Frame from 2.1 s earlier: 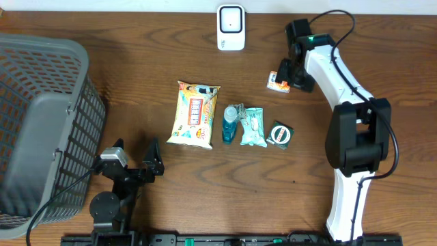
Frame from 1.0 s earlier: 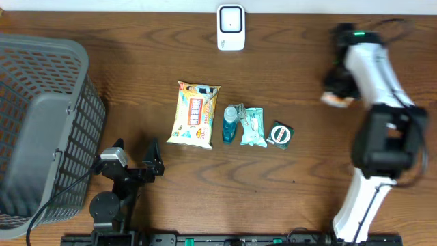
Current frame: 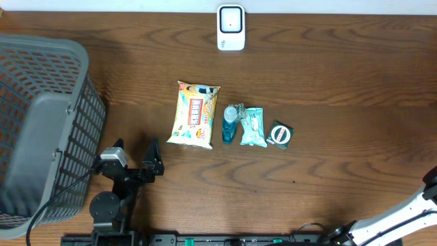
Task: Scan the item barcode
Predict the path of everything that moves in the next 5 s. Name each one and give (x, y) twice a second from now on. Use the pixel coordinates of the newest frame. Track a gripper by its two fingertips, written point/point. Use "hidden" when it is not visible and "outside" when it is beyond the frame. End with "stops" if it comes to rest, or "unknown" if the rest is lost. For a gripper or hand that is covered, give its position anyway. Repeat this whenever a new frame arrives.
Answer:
dark green box with round white label: (281, 135) (281, 135) (281, 135) (281, 135) (281, 135) (282, 134) (286, 134) (286, 134) (286, 135) (303, 144) (308, 146)
robot's right gripper: outside (428, 85)/outside (301, 89)/(327, 102) (264, 122)/(284, 127) (267, 128)/(296, 135) (270, 133)/(291, 135) (277, 124)/(304, 109) (283, 121)/(297, 125) (267, 136)/(272, 139) (294, 144)/(296, 145) (313, 136)/(322, 139)

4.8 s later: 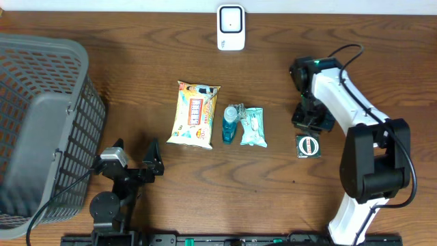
dark green box with round white label: (308, 146) (308, 146) (308, 146) (308, 146) hidden hidden hidden hidden (303, 123) (305, 123) (287, 135)
robot's right gripper: (314, 136)/(316, 136) (298, 137)/(324, 156) (295, 128)/(304, 155) (303, 129)/(311, 156) (302, 136)/(307, 164) (297, 123)/(309, 138) (279, 127)/(308, 135) (286, 119)/(311, 136) (297, 117)/(317, 131) (299, 116)/(312, 125) (279, 128)/(290, 139)

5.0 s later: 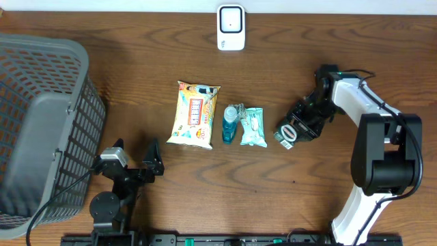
dark green box with round white label: (287, 135) (279, 129) (267, 95) hidden hidden hidden hidden hidden hidden hidden (436, 139)
robot's right gripper: (279, 128)/(290, 139) (270, 130)/(280, 141) (267, 76)/(277, 82) (232, 45)/(247, 46) (233, 8)/(249, 9) outside/(247, 1) (299, 22)/(315, 25) (404, 81)/(420, 89) outside (401, 51)/(429, 77) (254, 67)/(287, 76)

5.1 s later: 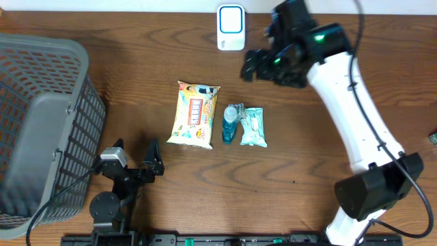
blue mouthwash bottle: (231, 124) (231, 124) (231, 124) (231, 124) (230, 124) (226, 124) (218, 120) (210, 120) (210, 120) (209, 117) (209, 114)
robot's right gripper: (241, 76)/(275, 80) (227, 103)/(257, 84) (236, 129)/(240, 99) (240, 128)/(230, 94) (236, 127)/(226, 99) (233, 128)/(225, 107) (224, 120)/(224, 106) (220, 124)/(222, 100) (206, 121)/(213, 102) (202, 125)/(208, 109) (200, 127)/(203, 120)

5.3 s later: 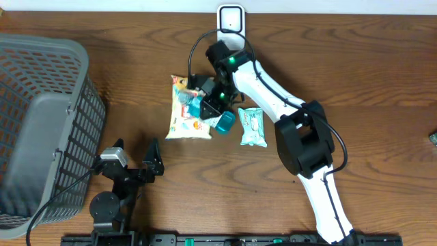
blue mouthwash bottle: (208, 113) (220, 100) (220, 100) (221, 101) (222, 101) (221, 101) (220, 97) (224, 91) (225, 85) stops
robot's right gripper: (203, 116)/(206, 112) (216, 103)/(223, 99) (213, 107)/(228, 97) (217, 113)/(239, 101) (230, 117)/(234, 114) (227, 120)/(233, 117) (227, 108)/(231, 102) (233, 104)/(238, 98) (233, 106)/(249, 93) (234, 102)/(243, 94) (235, 107)/(241, 102)

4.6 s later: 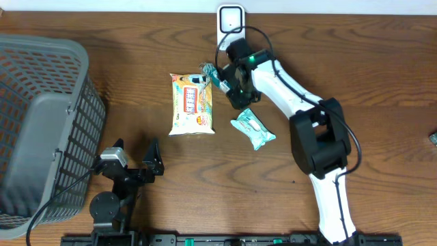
blue mouthwash bottle: (225, 84) (225, 86) (227, 97) (225, 105) (224, 74) (228, 48) (231, 21) (246, 7) (277, 12) (295, 15) hidden
light teal wipes packet: (253, 128) (253, 128) (259, 136) stops
robot's right gripper: (235, 106)/(243, 99) (234, 108)/(240, 104) (240, 120)/(244, 116) (241, 128)/(242, 125) (239, 88)/(241, 81) (242, 30)/(246, 21) (252, 7)/outside (248, 11)/(251, 5) (279, 14)/(282, 7) (369, 57)/(376, 51) (412, 96)/(422, 96)

